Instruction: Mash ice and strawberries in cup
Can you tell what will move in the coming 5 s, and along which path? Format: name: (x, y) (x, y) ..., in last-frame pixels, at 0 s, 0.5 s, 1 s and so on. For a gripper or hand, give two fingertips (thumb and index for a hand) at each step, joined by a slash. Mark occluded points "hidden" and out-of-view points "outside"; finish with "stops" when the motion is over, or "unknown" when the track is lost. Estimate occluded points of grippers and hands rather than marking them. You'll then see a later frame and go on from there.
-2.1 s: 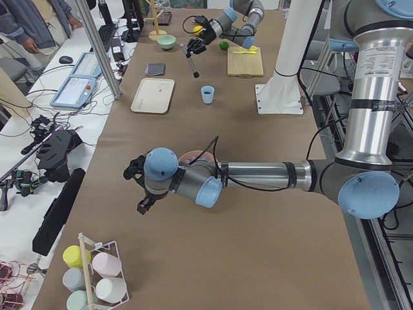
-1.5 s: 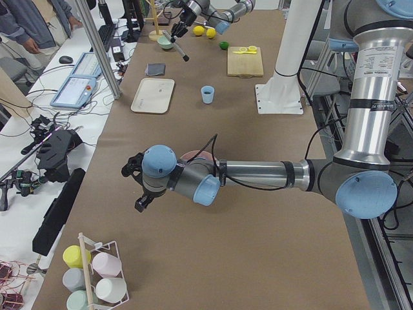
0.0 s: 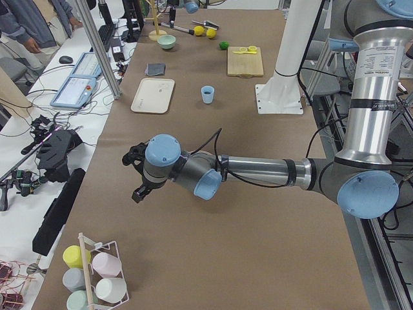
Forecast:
metal muddler with black tip: (177, 28) (181, 32) (186, 38) (189, 45) (192, 48) (193, 50) (194, 53) (194, 55) stops
robot's left gripper: (140, 197)/(158, 181) (134, 195)/(153, 179) (130, 190)/(150, 175) (129, 188)/(149, 174) (127, 182)/(147, 169) (126, 179)/(147, 167) (126, 179)/(147, 167) (128, 181)/(149, 168) (134, 188)/(153, 173) (131, 187)/(149, 171) (124, 177)/(140, 159)
robot's right gripper: (170, 29)/(169, 30) (174, 35)/(173, 35) (178, 41)/(178, 41) (182, 48)/(182, 48) (185, 52)/(185, 51) (186, 52)/(186, 51) (186, 52)/(186, 50) (182, 43)/(182, 41) (175, 23)/(176, 22) (170, 6)/(173, 6) outside

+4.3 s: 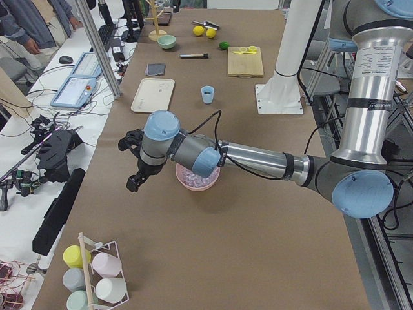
hand on the left: (39, 48)/(40, 53) (38, 48)/(39, 53) (38, 48)/(39, 54) (38, 48)/(39, 54) (38, 48)/(39, 53) (38, 48)/(39, 53) (39, 47)/(40, 52) (41, 45)/(43, 50) (44, 43)/(45, 48) (46, 40)/(48, 46) (40, 45)/(41, 51)
robot's left gripper: (134, 189)/(153, 174) (127, 182)/(144, 165) (121, 171)/(136, 153) (128, 158)/(140, 140) (134, 141)/(143, 124) (137, 137)/(146, 121) (139, 147)/(146, 131) (132, 153)/(142, 138) (137, 167)/(146, 151) (141, 175)/(150, 158) (142, 175)/(151, 158)
robot's right gripper: (172, 12)/(175, 12) (168, 1)/outside (169, 0)/outside (177, 5)/(179, 0) (183, 6)/outside (189, 5)/outside (190, 5)/outside (191, 5)/outside (194, 6)/outside (193, 10)/(195, 3) (191, 20)/(192, 13)

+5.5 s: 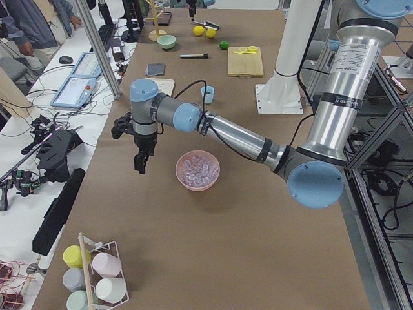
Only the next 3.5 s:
hand on the left: (33, 50)/(31, 56) (32, 48)/(34, 52) (32, 48)/(34, 53) (28, 47)/(29, 52) (23, 46)/(24, 51) (21, 32)/(22, 37) (26, 7)/(22, 10) (15, 44)/(12, 50)
robot's left gripper: (142, 173)/(150, 157) (142, 173)/(150, 156) (143, 175)/(152, 158) (149, 186)/(156, 168) (147, 210)/(155, 191) (147, 221)/(155, 201) stops

